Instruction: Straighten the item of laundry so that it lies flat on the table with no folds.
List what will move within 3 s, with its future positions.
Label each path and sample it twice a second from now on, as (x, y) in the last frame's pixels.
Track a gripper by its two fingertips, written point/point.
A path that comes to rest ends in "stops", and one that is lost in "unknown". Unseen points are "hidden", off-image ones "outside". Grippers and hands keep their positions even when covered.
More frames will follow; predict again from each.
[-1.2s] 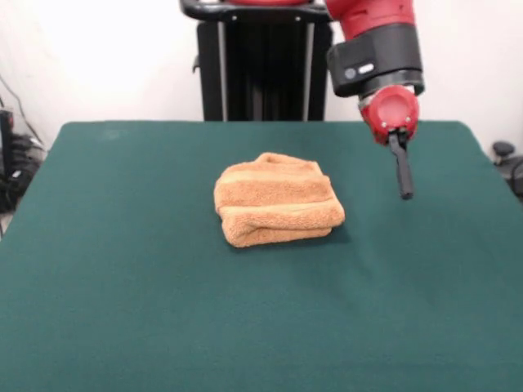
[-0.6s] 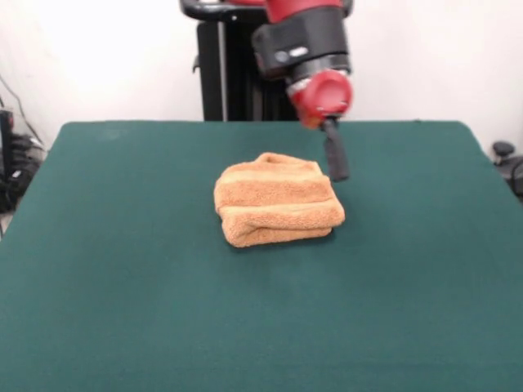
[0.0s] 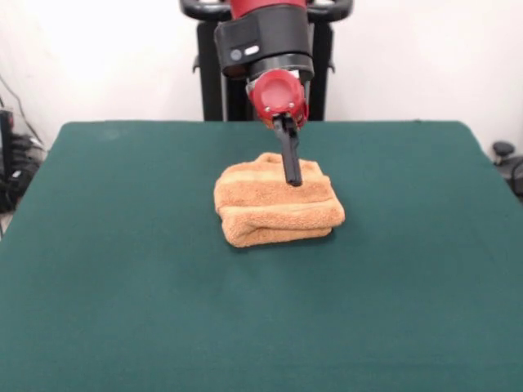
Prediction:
gripper: (301, 183)/(297, 181) (293, 195)/(281, 191) (271, 191)/(257, 185) (271, 169)/(258, 159) (269, 140)/(258, 129) (286, 127)/(275, 114) (307, 109)/(298, 94)

